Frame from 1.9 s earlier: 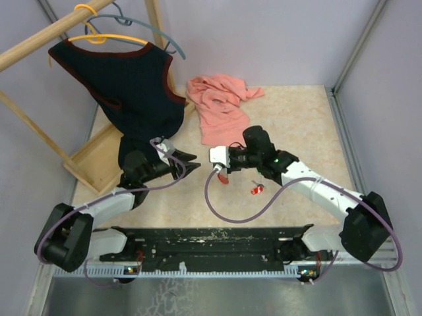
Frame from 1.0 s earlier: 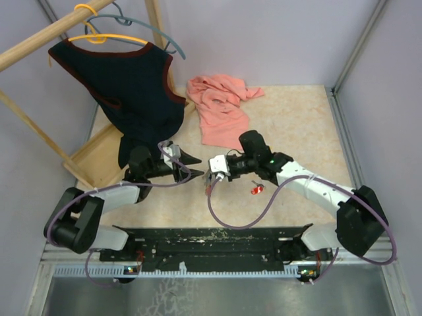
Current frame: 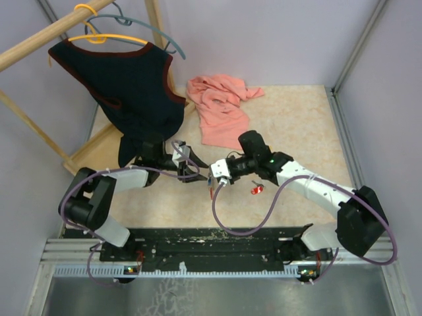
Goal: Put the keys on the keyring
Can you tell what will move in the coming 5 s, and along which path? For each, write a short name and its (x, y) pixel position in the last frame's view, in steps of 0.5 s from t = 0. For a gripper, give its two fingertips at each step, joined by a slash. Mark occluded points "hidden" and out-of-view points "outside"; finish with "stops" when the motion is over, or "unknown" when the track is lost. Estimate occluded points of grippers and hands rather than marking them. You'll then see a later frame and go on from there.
metal keyring holder with red handle: (211, 186) (213, 185) (213, 182) (220, 170) (227, 170) (225, 179) (223, 187) (223, 190) (223, 190) (224, 191) (225, 187)
key with blue tag: (210, 180) (210, 180) (210, 177) hidden hidden hidden (200, 185) (200, 186) hidden hidden (205, 189)
robot's left gripper: (209, 168)/(207, 178) (210, 171)/(209, 175) (205, 173)/(205, 174) (190, 156)/(196, 162) (179, 156)/(187, 159) (186, 171)/(193, 173) (197, 190)/(203, 191) (202, 184)/(204, 184) (203, 187)/(206, 187) (206, 189)/(206, 189) (208, 176)/(208, 176)
robot's right gripper: (210, 176)/(210, 175) (209, 175)/(209, 175) (212, 176)/(212, 175) (221, 153)/(221, 152) (210, 181)/(210, 180) (206, 191)/(210, 185) (213, 181)/(217, 176) (219, 185)/(223, 182) (218, 183)/(222, 180) (218, 182)/(221, 179) (219, 178)/(223, 174)

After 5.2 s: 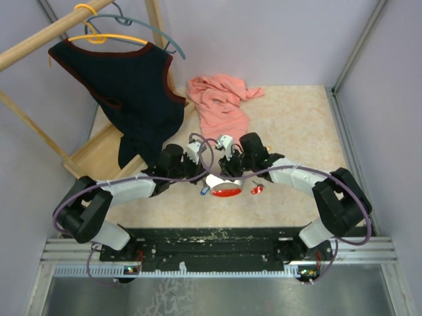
metal keyring holder with red handle: (225, 185) (226, 185) (226, 185) (226, 184) (226, 182) (226, 182) (226, 182) (226, 182) (220, 180) (211, 175) (212, 175)
robot's left gripper: (209, 173)/(209, 173) (211, 171)/(211, 171) (211, 172)/(211, 172) (202, 162)/(205, 168) (204, 168)/(207, 178) (210, 161)/(211, 167) (213, 164)/(214, 169) (214, 169)/(214, 169) stops
robot's right gripper: (219, 176)/(223, 169) (211, 175)/(212, 166) (211, 176)/(211, 175) (215, 173)/(215, 172) (216, 169)/(216, 168) (215, 169)/(215, 168) (215, 169)/(215, 169) (215, 169)/(215, 168) (217, 170)/(219, 163) (216, 169)/(217, 163) (214, 169)/(214, 166)

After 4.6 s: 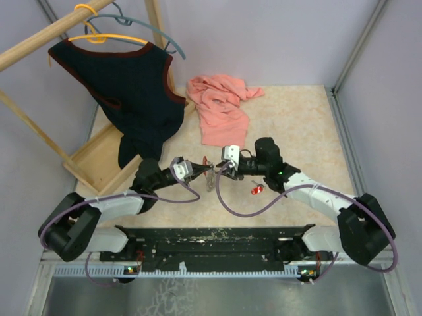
metal keyring holder with red handle: (209, 174) (212, 175) (215, 176) (216, 175) (218, 182) (215, 184) (217, 184) (213, 183) stops

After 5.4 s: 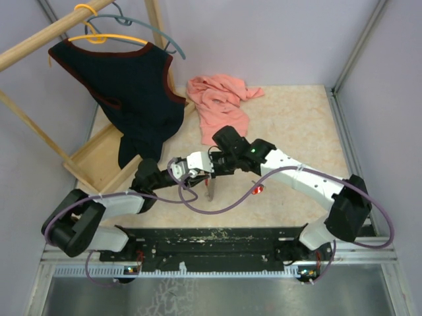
metal keyring holder with red handle: (210, 184) (218, 180) (216, 181) (214, 180) (214, 180) (215, 180) (214, 181) stops
robot's right gripper: (214, 169)/(214, 168) (216, 167)/(216, 167) (213, 167)/(213, 167) (221, 171)/(221, 167) (217, 171)/(217, 166) (214, 173)/(213, 171) (212, 168)/(212, 168) (214, 170)/(213, 169) (213, 169)/(213, 169) (213, 169)/(213, 165) (224, 163)/(230, 156)

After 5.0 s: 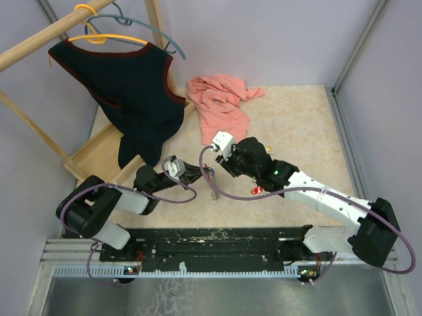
key with red tag: (257, 188) (257, 188) (256, 188) (251, 187) (248, 184) (248, 184) (247, 184) (251, 185) (263, 175) (249, 190) (245, 189)
robot's right gripper: (223, 162)/(228, 155) (254, 178)/(261, 177) (261, 188)/(269, 190) (249, 181)/(256, 182) (245, 170)/(252, 170) (248, 175)/(253, 176) (249, 178)/(253, 178) (255, 176)/(255, 176) (266, 168)/(266, 168) (250, 183)/(250, 184) (241, 181)/(248, 182)

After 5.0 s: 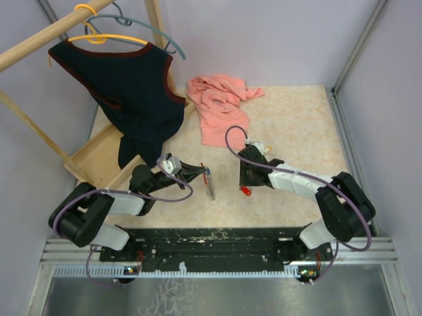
metal keyring holder with red handle: (208, 182) (208, 182) (208, 182) (207, 181) (198, 174) (196, 173) (197, 173) (197, 174) (198, 176) stops
key with blue tag: (208, 172) (208, 172) (208, 172) (207, 172) (197, 166) (195, 165) (195, 164) (195, 166) (197, 168) stops
key with red tag: (245, 189) (245, 190) (233, 190) (231, 190) (231, 190) (231, 188) (231, 186) (232, 181) (239, 178) (244, 173) (246, 173)
robot's left gripper: (205, 168)/(205, 168) (205, 168)/(205, 168) (205, 168)/(205, 168) (204, 167)/(204, 167) (196, 161)/(196, 161) (191, 159)/(191, 159) (192, 160)/(192, 160) (193, 162)/(193, 162) (195, 163)/(195, 163) stops
robot's right gripper: (242, 181)/(248, 181) (242, 187)/(253, 185) (230, 191)/(237, 191) (233, 182)/(239, 179) (231, 187)/(234, 181) (231, 190)/(232, 185) (228, 185)/(228, 184) (232, 178)/(232, 178) (240, 174)/(240, 174) (245, 170)/(245, 170) (249, 169)/(250, 170)

